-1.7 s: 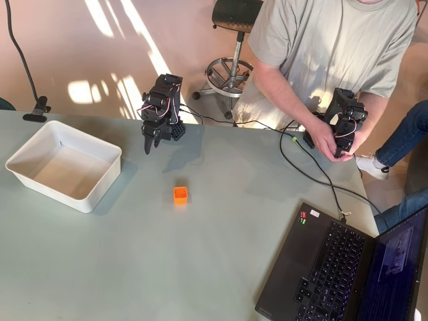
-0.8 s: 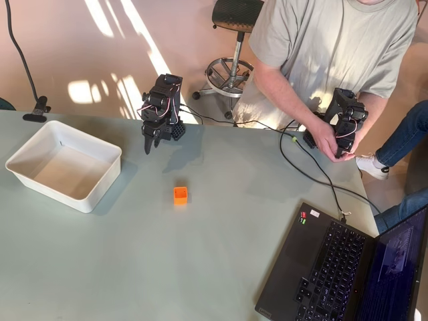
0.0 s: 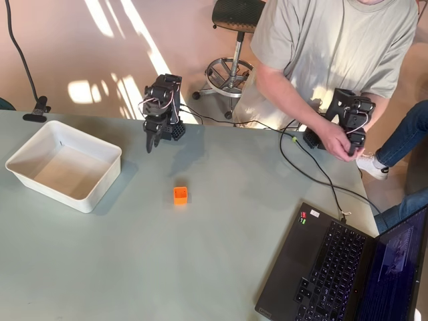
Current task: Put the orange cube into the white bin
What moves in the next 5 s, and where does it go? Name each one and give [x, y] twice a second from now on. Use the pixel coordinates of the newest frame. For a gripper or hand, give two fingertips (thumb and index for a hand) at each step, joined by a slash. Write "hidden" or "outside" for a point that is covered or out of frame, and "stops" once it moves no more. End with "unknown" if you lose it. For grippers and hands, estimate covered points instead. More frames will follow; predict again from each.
black robot gripper: [148, 152]/[156, 147] [161, 166]/[165, 160] [174, 180]/[175, 173] [181, 193]/[180, 184] [185, 203]/[184, 191] [185, 208]/[183, 192] [184, 208]/[183, 192] [182, 203]/[182, 192] [180, 200]/[180, 192] stops
hand on the left: [350, 148]/[356, 157] [359, 161]/[364, 171] [368, 175]/[371, 185] [375, 187]/[378, 197] [376, 196]/[378, 206] [373, 199]/[375, 209] [370, 200]/[371, 209] [367, 198]/[366, 206] stops
hand on the right: [356, 141]/[359, 154] [352, 145]/[353, 155] [349, 148]/[346, 157] [351, 154]/[347, 163] [354, 162]/[350, 169] [353, 165]/[348, 172] stops

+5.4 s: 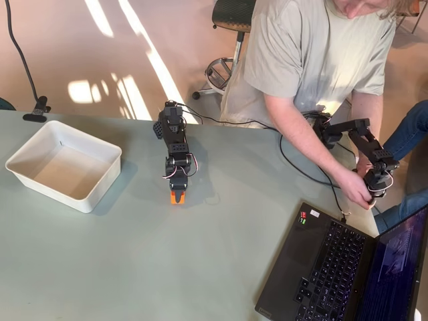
orange cube: [177, 195] [148, 188] [104, 165] [79, 163] [72, 169] [77, 189] [79, 194] stops
black robot gripper: [177, 202]/[178, 193] [146, 193]/[150, 185] [97, 165]/[110, 160] [70, 163]/[88, 160] [63, 162]/[81, 162] [71, 166]/[91, 167] [123, 154]/[135, 155] [153, 143]/[159, 141] [157, 149]/[161, 144] [160, 155]/[162, 150] [162, 160]/[163, 155]
hand on the left: [370, 197]/[370, 207] [351, 178]/[355, 192] [316, 149]/[324, 170] [292, 156]/[302, 175] [286, 156]/[297, 176] [323, 157]/[333, 175] [368, 139]/[375, 153] [366, 132]/[373, 144] [353, 144]/[360, 155] [345, 150]/[352, 162] [340, 155]/[346, 167]
hand on the right: [357, 168]/[354, 176] [352, 159]/[348, 170] [333, 154]/[323, 167] [310, 162]/[299, 173] [304, 164]/[293, 174] [338, 159]/[328, 172] [375, 136]/[372, 151] [371, 126]/[370, 140] [359, 137]/[358, 151] [353, 144]/[353, 158] [349, 149]/[349, 163]

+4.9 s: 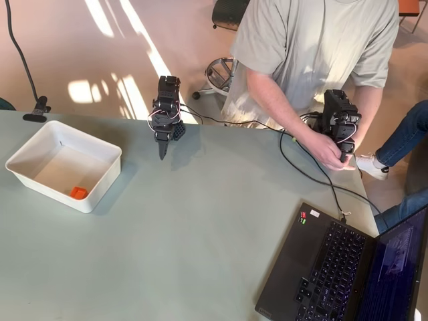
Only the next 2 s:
hand on the left: [340, 154]/[346, 166] [338, 159]/[344, 169] [337, 159]/[344, 169] [308, 128]/[313, 140] [307, 58]/[315, 63]
hand on the right: [349, 149]/[349, 163] [348, 149]/[346, 162] [348, 150]/[346, 162] [359, 128]/[354, 139] [296, 103]/[302, 110]

